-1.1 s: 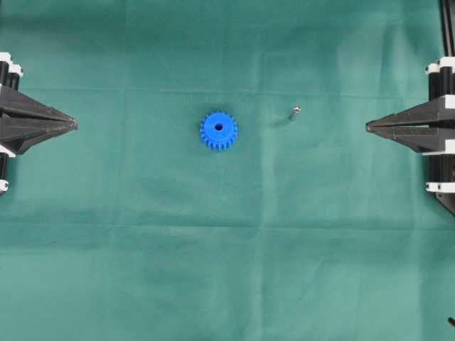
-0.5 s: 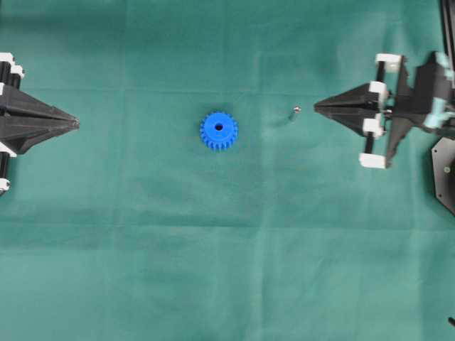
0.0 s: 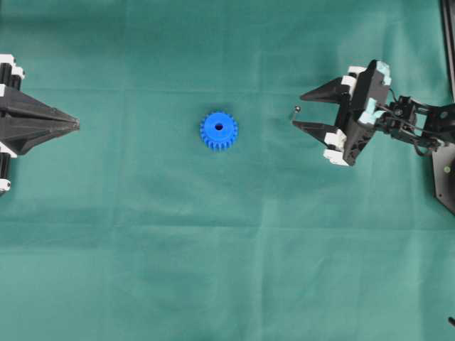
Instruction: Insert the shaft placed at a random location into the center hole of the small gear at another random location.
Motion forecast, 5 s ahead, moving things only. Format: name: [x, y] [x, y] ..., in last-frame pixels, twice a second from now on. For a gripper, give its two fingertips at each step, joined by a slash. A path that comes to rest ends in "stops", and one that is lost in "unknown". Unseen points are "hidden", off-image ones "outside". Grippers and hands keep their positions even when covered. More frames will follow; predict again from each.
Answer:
small metal shaft: [294, 114] [294, 114] [293, 107] [282, 105] [248, 108] [213, 113] [215, 117] [216, 122] [218, 125] stops
robot's right gripper: [292, 125]/[305, 93] [293, 113]/[297, 102] [291, 109]/[296, 98] [291, 102]/[296, 90] [235, 110]/[239, 97] [208, 114]/[212, 101] [209, 123]/[212, 110] [209, 123]/[213, 111] [210, 128]/[214, 116] [211, 129]/[215, 117] [207, 144]/[218, 105]

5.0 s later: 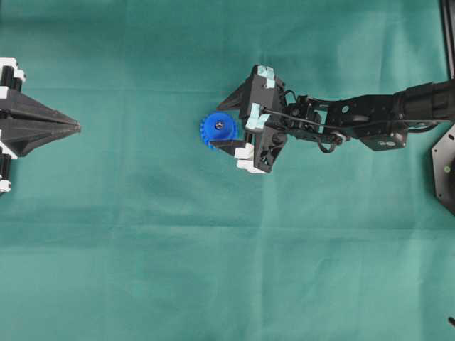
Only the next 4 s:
robot's right gripper: [206, 144]/[219, 104] [206, 136]/[217, 95] [215, 133]/[226, 90] [283, 138]/[292, 93] [324, 143]/[329, 96] [319, 144]/[325, 98] stops

